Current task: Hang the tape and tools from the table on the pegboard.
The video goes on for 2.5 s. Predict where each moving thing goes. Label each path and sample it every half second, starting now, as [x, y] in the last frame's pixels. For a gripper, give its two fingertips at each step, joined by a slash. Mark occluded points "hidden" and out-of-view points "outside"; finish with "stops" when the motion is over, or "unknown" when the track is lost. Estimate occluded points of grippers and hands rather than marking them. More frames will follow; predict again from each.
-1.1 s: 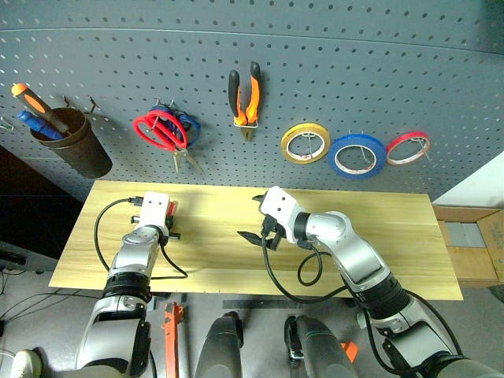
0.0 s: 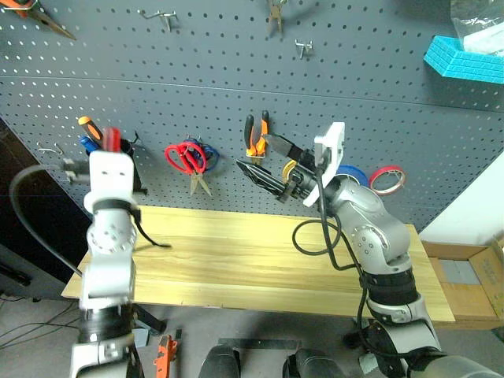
red-handled tool: [113, 153] [107, 127] [107, 129] [107, 132] [119, 142] [124, 149]
left gripper: [105, 142]/[121, 142] [98, 119]/[114, 119] [99, 120]/[114, 120] [98, 123]/[113, 123] [90, 128]/[125, 128] [151, 115]/[195, 121]
right gripper: [236, 161]/[263, 136] [236, 145]/[266, 120] [241, 135]/[273, 111] [244, 129]/[278, 106] [245, 136]/[278, 112] [267, 158]/[301, 134]

